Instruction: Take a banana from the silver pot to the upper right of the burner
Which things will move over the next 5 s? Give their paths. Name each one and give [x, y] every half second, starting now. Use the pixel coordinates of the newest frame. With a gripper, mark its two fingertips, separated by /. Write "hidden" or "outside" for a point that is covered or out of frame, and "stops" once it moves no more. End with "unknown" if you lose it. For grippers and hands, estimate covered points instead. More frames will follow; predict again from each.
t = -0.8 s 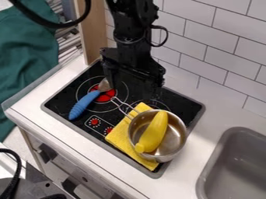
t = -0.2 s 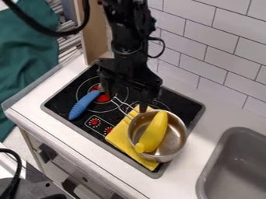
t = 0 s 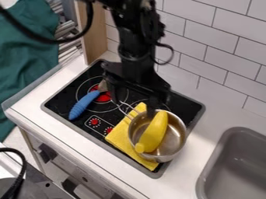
yellow toy banana: [153, 133] [153, 133] [153, 133] [152, 131] [150, 114] [186, 94] [184, 99] [180, 101] stops
silver pot: [155, 134] [155, 134] [155, 134] [154, 132] [155, 132] [155, 132] [150, 134] [148, 135] stops
black robot gripper: [116, 104]/[150, 118] [131, 118]/[163, 132] [140, 128]/[171, 142] [139, 132]/[167, 144] [138, 112]/[162, 122] [175, 93]/[196, 103] [174, 100]/[194, 110] [171, 104]/[190, 112] [169, 89]/[193, 99] [167, 71]/[196, 84] [163, 73]/[195, 86]

